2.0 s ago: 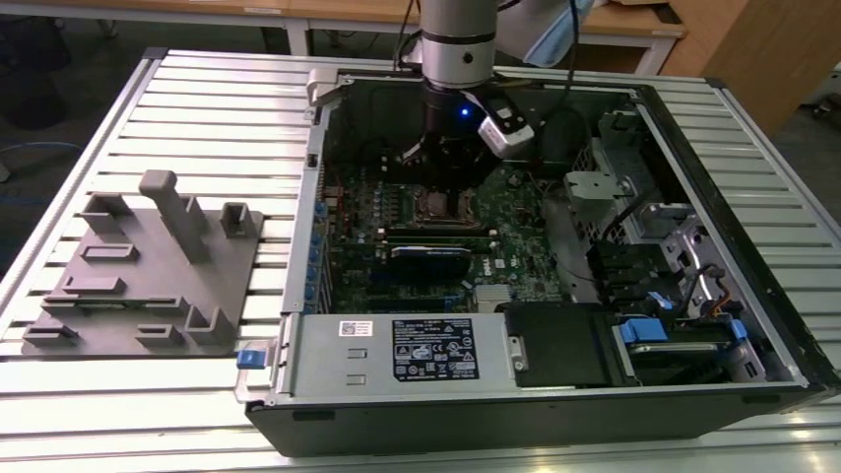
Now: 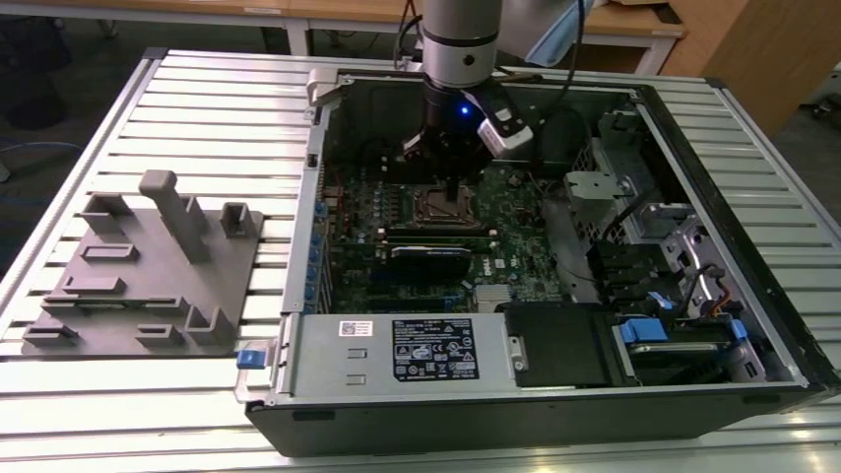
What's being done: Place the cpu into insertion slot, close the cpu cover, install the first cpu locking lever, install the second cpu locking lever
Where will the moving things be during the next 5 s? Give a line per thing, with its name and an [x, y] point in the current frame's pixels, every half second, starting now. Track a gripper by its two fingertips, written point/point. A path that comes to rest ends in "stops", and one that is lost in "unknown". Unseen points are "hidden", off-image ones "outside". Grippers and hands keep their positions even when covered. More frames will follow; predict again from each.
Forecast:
gripper: [449, 203]/[449, 203] [449, 201]/[449, 201] [450, 196]/[450, 196] [451, 192]/[451, 192] [450, 188]/[450, 188] [449, 188]/[449, 188] stops

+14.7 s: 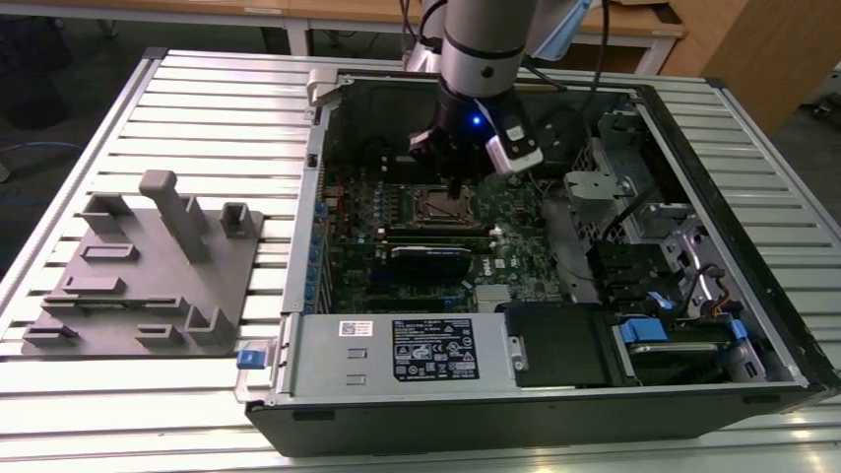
gripper: [452, 199]/[452, 199] [453, 202]/[453, 202] [454, 207]/[454, 207] [454, 211]/[454, 211] [454, 212]/[454, 212] [452, 214]/[451, 214] [450, 216]/[449, 216] [447, 216]/[447, 216] stops

